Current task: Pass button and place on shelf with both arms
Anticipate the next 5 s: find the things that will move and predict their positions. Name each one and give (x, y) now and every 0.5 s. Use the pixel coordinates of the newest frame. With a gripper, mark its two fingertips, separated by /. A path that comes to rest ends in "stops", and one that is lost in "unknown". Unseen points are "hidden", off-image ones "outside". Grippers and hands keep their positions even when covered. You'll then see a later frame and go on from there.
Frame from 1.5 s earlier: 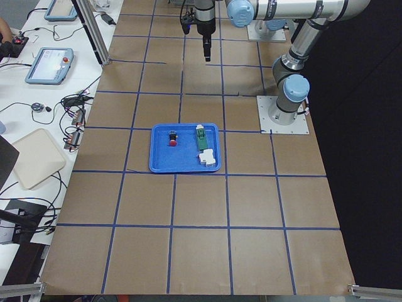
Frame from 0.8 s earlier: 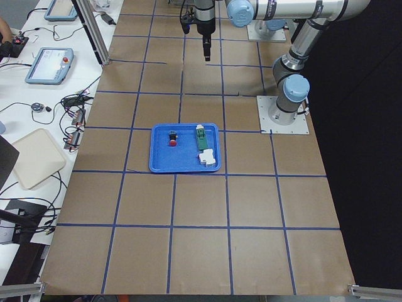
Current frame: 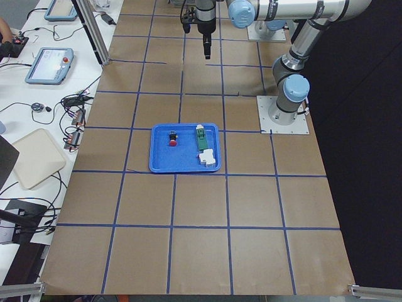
robot's left gripper: (209, 59)/(208, 46) (208, 63)/(207, 50) (198, 83)/(193, 69) (189, 110)/(176, 98) (183, 128)/(166, 121) (178, 134)/(160, 130) (180, 138)/(162, 137) (181, 140)/(164, 140) (182, 142)/(165, 142) (183, 142)/(166, 142) (179, 142)/(171, 142)

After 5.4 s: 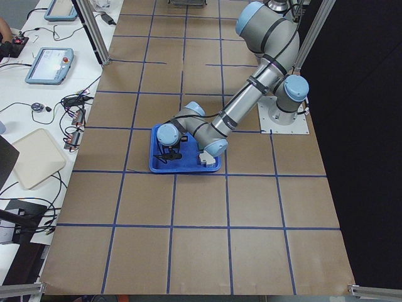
robot's left gripper: (179, 140)/(171, 140) (174, 122)/(166, 122) (171, 85)/(163, 84) (178, 49)/(170, 48) (184, 30)/(177, 30) (189, 22)/(182, 22) (193, 20)/(186, 20) stops
robot's right gripper: outside outside outside outside outside outside outside outside (197, 2)/(182, 3) (198, 4)/(182, 6) (198, 7)/(183, 9)

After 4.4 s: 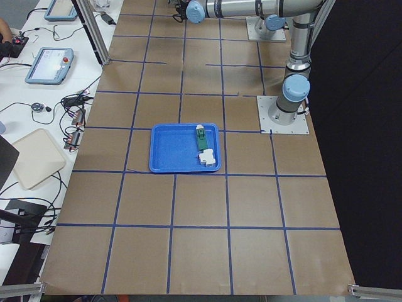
robot's left gripper: (194, 18)/(187, 18) (194, 18)/(187, 18) (194, 17)/(187, 18) (194, 16)/(188, 17) (195, 16)/(188, 16) (195, 15)/(188, 15) (199, 13)/(184, 13) (199, 15)/(184, 13) (186, 36)/(171, 28) (186, 57)/(177, 45) (198, 54)/(193, 42)
robot's right gripper: (197, 4)/(182, 5) (198, 6)/(182, 8) (197, 9)/(182, 11) (198, 11)/(183, 13) (196, 12)/(187, 13) (195, 12)/(188, 13) (195, 12)/(188, 13) (193, 10)/(187, 11) outside outside outside

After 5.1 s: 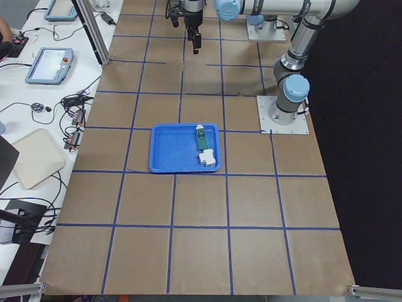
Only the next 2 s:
robot's left gripper: (199, 54)/(195, 42) (204, 62)/(204, 49) (205, 61)/(205, 48) stops

